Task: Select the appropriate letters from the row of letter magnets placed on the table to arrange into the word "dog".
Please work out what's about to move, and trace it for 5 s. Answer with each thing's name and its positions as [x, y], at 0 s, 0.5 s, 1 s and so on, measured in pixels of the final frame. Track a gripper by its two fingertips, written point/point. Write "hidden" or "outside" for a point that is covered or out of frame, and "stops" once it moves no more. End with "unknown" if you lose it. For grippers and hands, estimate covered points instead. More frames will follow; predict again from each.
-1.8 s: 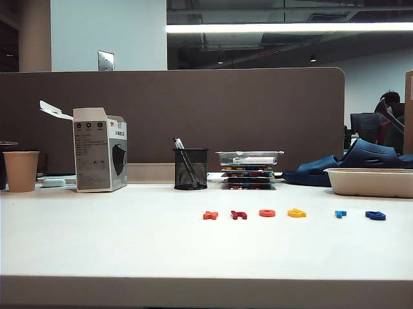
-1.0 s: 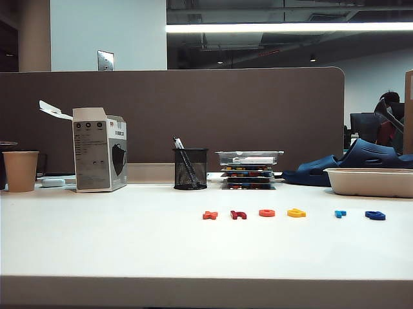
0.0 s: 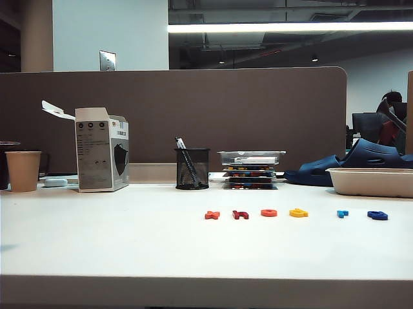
robot's right gripper: outside outside outside outside outside outside outside outside outside [339, 60]/[340, 60] [291, 159]/[325, 164]

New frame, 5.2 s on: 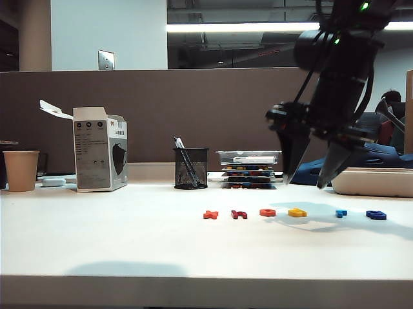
yellow letter d: [297, 213] [297, 213] [297, 213] [297, 213] [296, 213] [294, 213] [293, 214] [292, 214] [292, 214] [298, 212] [306, 210]
robot's right gripper: [285, 181]/[318, 185] [284, 202]/[316, 202] [282, 213]/[314, 212] [285, 214]/[310, 212] [277, 216]/[302, 214] [281, 216]/[303, 214] [283, 216]/[301, 214] [286, 216]/[298, 214] [287, 215]/[297, 214] [287, 215]/[297, 214] [299, 212]/[310, 211]

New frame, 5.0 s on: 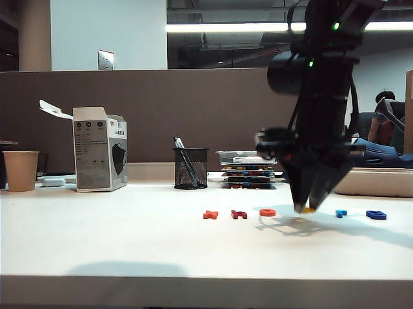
yellow letter d: [307, 210] [286, 194] [269, 203] [252, 208] [246, 231] [246, 231] [243, 231] stops
robot's right gripper: [299, 211]/[310, 210] [279, 192]/[291, 194] [259, 199]/[273, 202] [243, 204]/[258, 206] [239, 229]/[254, 231] [239, 229]/[254, 231] [237, 229]/[256, 232] [230, 228]/[260, 231] [226, 201]/[255, 206] [248, 172]/[249, 172] [260, 194]/[261, 194]

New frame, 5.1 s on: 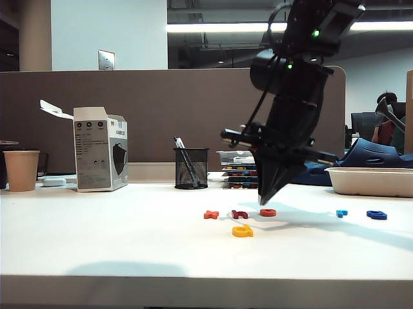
orange-red letter o: [267, 213] [267, 213] [267, 212] [272, 217] [278, 222] [286, 229] [286, 232] stops
robot's right gripper: [261, 201]/[262, 201] [262, 202]/[264, 202] [265, 209]/[267, 209] [269, 213]/[270, 214] [279, 219]/[281, 220] [287, 227]/[289, 227] [287, 229]/[288, 230] [286, 219]/[287, 219] [274, 186]/[275, 186] [333, 164]/[360, 163] [354, 170]/[392, 167]

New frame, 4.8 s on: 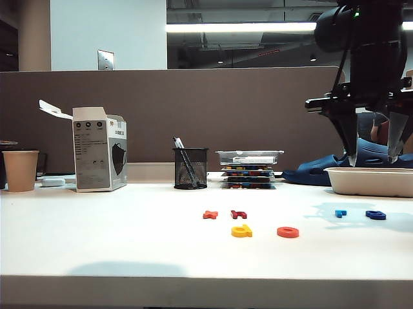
robot's right gripper: [353, 163]/[391, 160] [355, 192]/[393, 189] [362, 199]/[399, 199] [361, 200]/[396, 200] [360, 213]/[395, 214] [363, 216]/[396, 217] [366, 216]/[392, 217] [372, 216]/[386, 217] [370, 205]/[388, 205] [361, 195]/[388, 196] [364, 209]/[391, 211]

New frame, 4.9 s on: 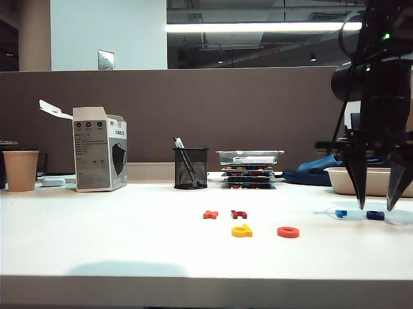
dark blue letter g: [375, 216] [379, 216] [378, 216] [378, 216] [377, 210] [357, 189] [336, 192] [347, 224] [340, 231] stops
robot's right gripper: [362, 205]/[389, 207] [365, 216]/[389, 217] [372, 216]/[383, 216] [373, 216]/[384, 216] [375, 206]/[386, 207] [352, 187]/[362, 187] [333, 189]/[343, 190] [339, 220]/[350, 221] [332, 229]/[344, 230] [333, 230]/[346, 231] [324, 230]/[357, 232]

